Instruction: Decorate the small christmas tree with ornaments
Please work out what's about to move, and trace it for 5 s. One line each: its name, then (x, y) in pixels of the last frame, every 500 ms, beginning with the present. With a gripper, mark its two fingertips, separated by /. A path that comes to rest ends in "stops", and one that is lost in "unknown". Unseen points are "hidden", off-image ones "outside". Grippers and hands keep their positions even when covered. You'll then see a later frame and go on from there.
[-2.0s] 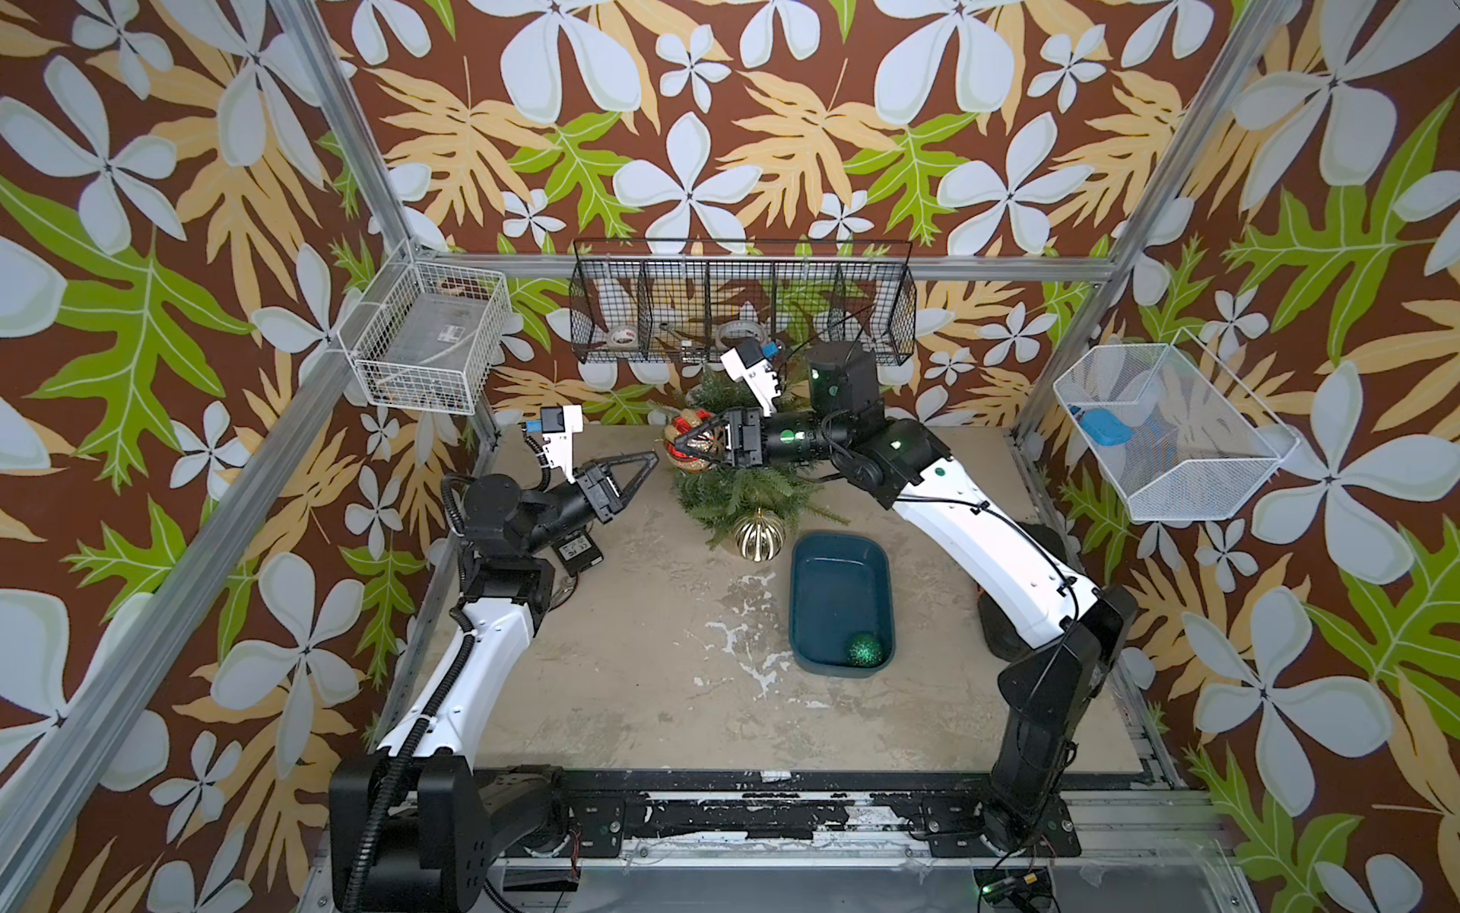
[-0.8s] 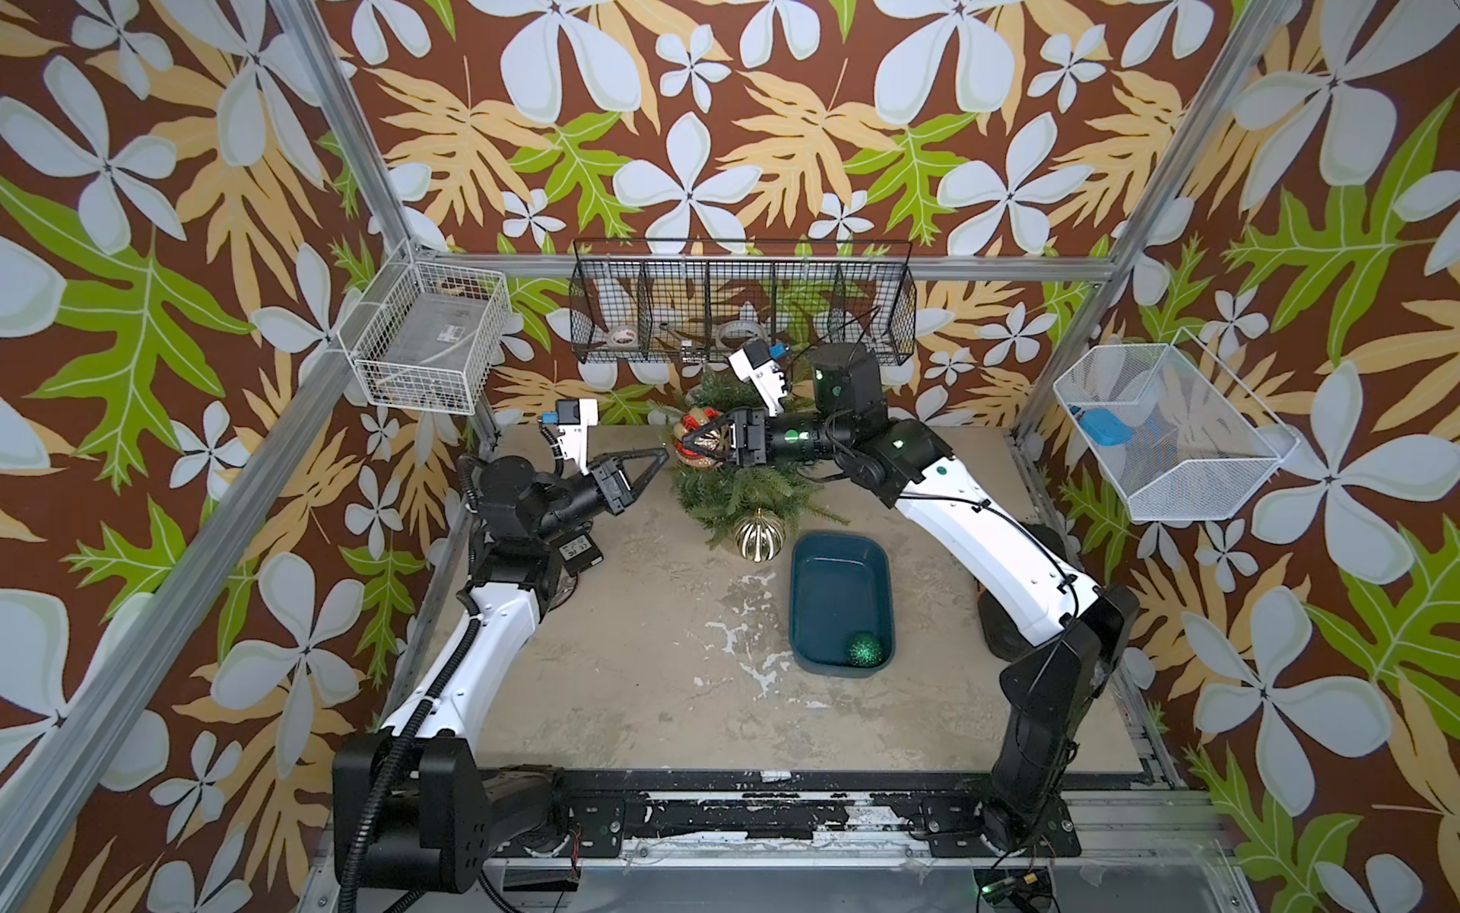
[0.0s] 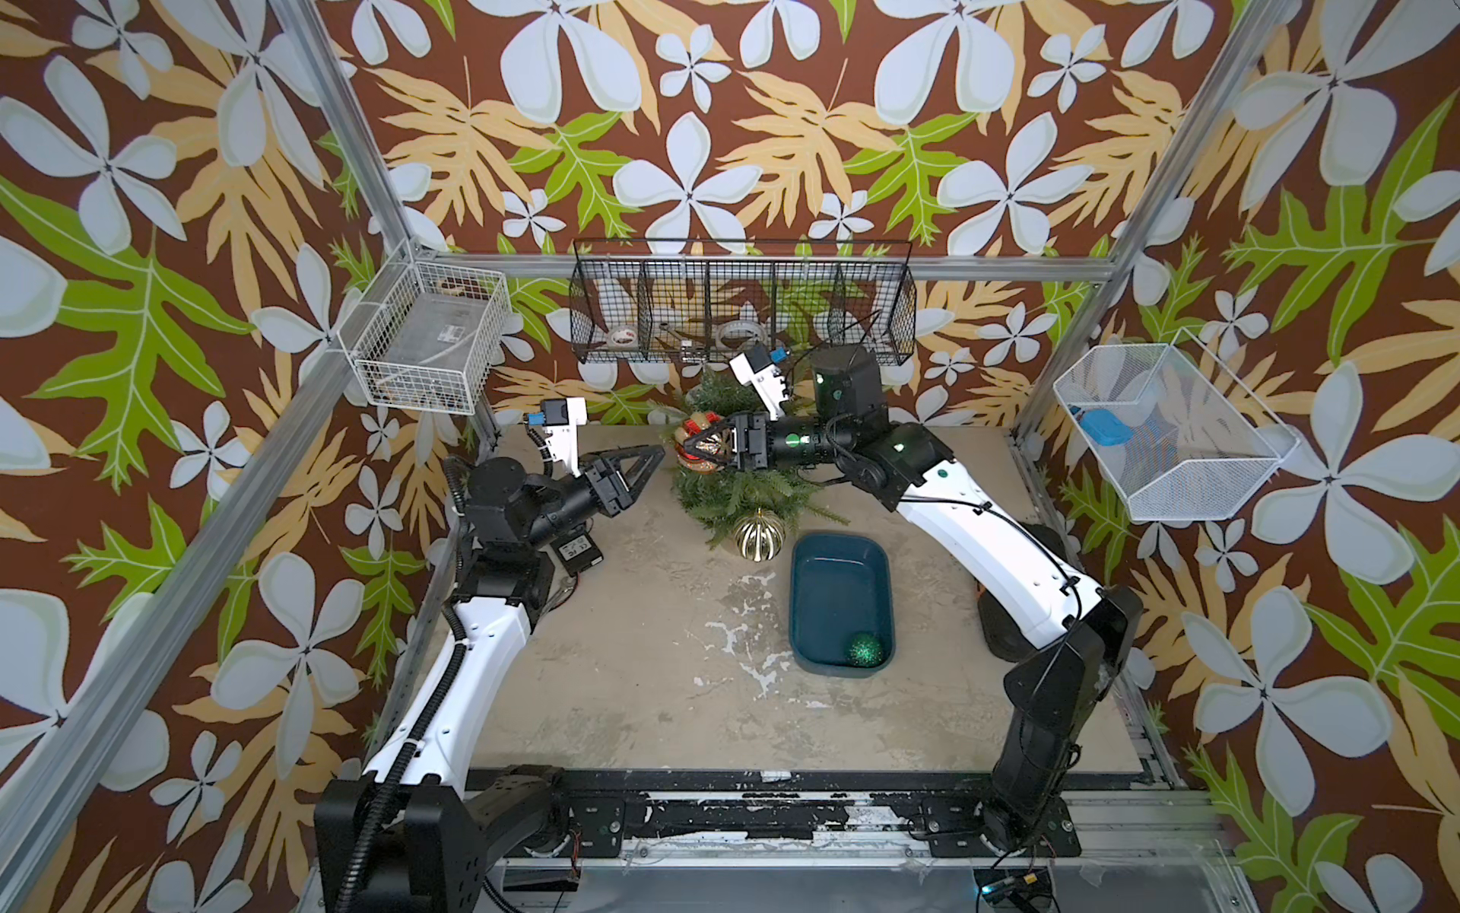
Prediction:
red and gold ball ornament: (703, 443) (703, 443) (700, 450) (696, 452) (672, 474) (641, 447) (651, 462) (665, 478) stops
robot's left gripper: (649, 448)/(661, 449) (659, 435)/(666, 436) (664, 431)/(665, 431) (664, 430)/(665, 430) (663, 430)/(664, 430) (660, 434)/(661, 434) (656, 448)/(662, 448) (641, 459)/(655, 458) (614, 482)/(643, 480) (616, 572)/(646, 564) (632, 604)/(659, 597)
robot's right gripper: (686, 447)/(705, 448) (686, 447)/(705, 449) (684, 455)/(702, 456) (678, 458)/(698, 458) (681, 453)/(701, 452) (704, 465)/(723, 462) (734, 470)/(753, 464) (750, 472)/(770, 464) (830, 483)/(862, 476) (861, 592)/(900, 590) (853, 642)/(890, 640)

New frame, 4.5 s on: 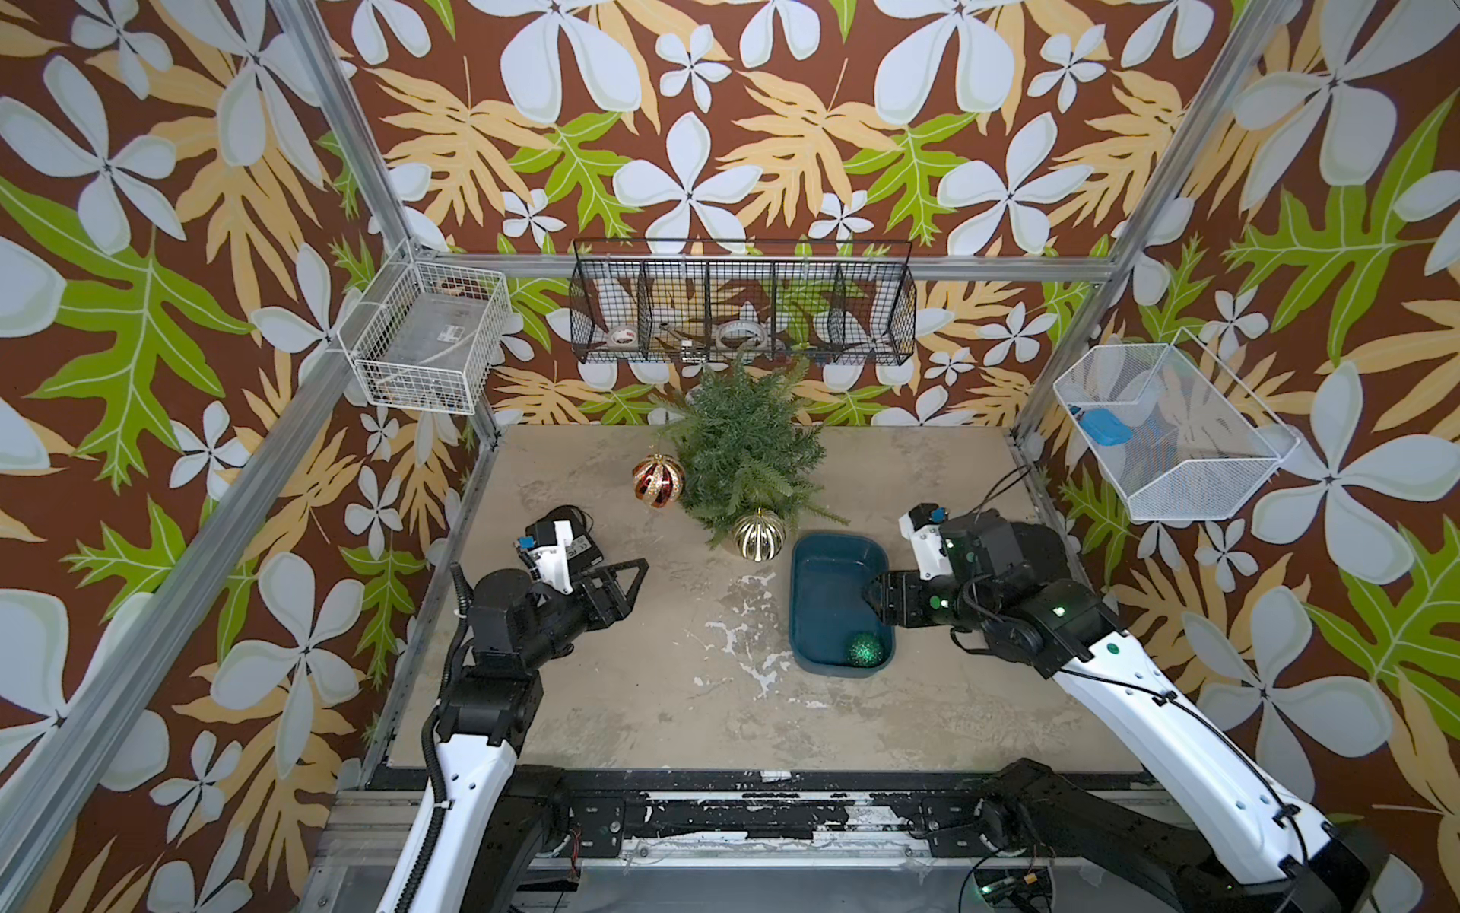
green glitter ball ornament: (865, 648) (865, 648) (863, 648) (853, 648) (852, 651) (851, 654) (850, 618) (866, 542) (862, 498) (844, 467) (827, 445)
robot's left gripper: (616, 572)/(646, 564) (632, 604)/(659, 596) (636, 606)/(662, 599) (636, 606)/(662, 599) (634, 605)/(661, 597) (634, 604)/(660, 596) (634, 602)/(660, 594) (642, 572)/(664, 568) (674, 505)/(684, 507) (722, 462)/(732, 460) (739, 459)/(751, 455)
robot's right gripper: (861, 592)/(900, 590) (853, 642)/(890, 640) (841, 654)/(876, 651) (830, 654)/(866, 651) (826, 654)/(863, 649) (831, 668)/(865, 659) (833, 623)/(861, 618) (855, 543)/(878, 541) (848, 502)/(865, 497) (827, 470)/(843, 468) (812, 447)/(828, 447)

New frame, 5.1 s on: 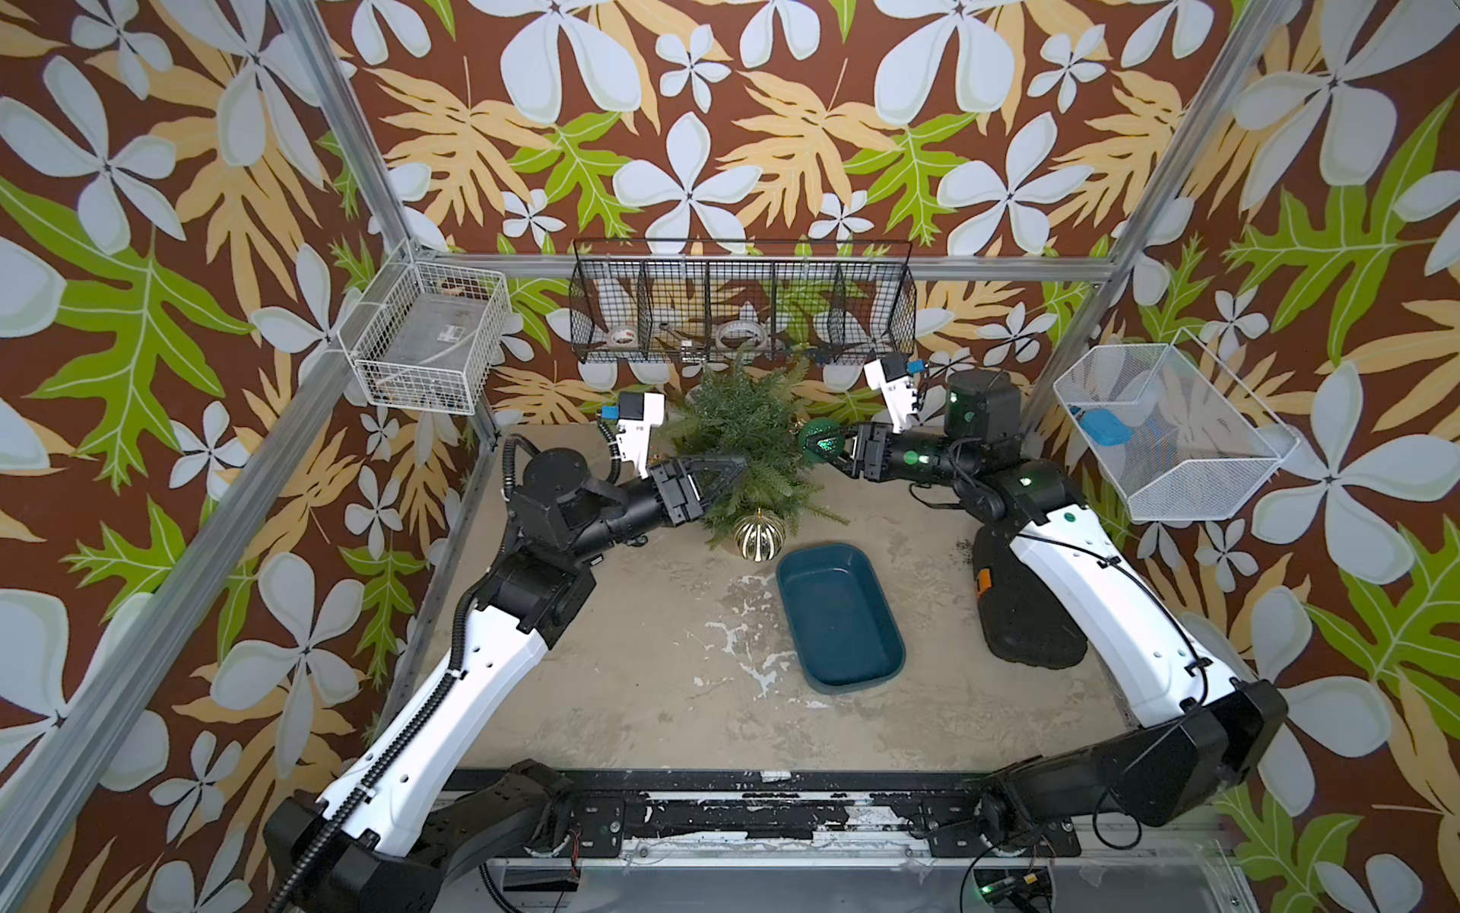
green glitter ball ornament: (824, 441) (823, 442) (822, 444) (820, 441) (817, 429) (818, 440) (821, 448) (820, 463) (817, 471) (810, 476) (794, 481)
robot's left gripper: (732, 466)/(745, 462) (697, 503)/(711, 499) (692, 507)/(706, 504) stops
robot's right gripper: (808, 442)/(824, 443) (799, 436)/(816, 438) (800, 444)/(818, 445) (803, 446)/(821, 447) (798, 430)/(816, 431) (801, 441)/(819, 442) (806, 451)/(823, 453) (807, 464)/(824, 466) (806, 472)/(823, 474) stops

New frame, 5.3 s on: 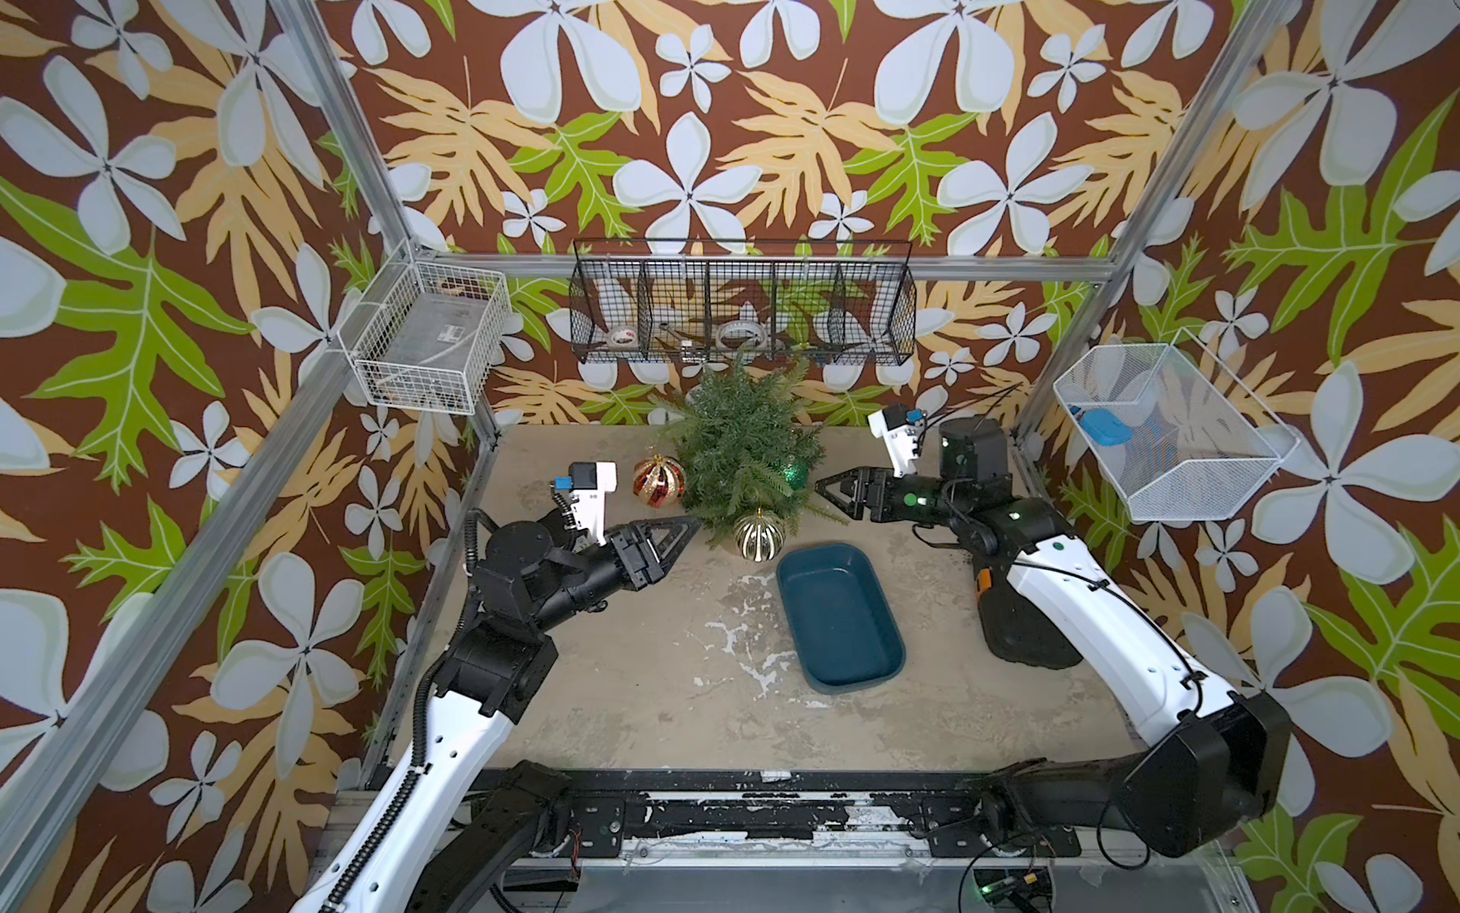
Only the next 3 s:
robot's left gripper: (680, 524)/(697, 521) (650, 577)/(679, 570) (611, 601)/(659, 584) (541, 575)/(600, 551) (521, 587)/(578, 566) (539, 571)/(597, 559) unknown
robot's right gripper: (817, 486)/(841, 487) (846, 518)/(877, 517) (883, 542)/(923, 549) (972, 536)/(1031, 565) (968, 565)/(1030, 586) (952, 559)/(1013, 571) unknown

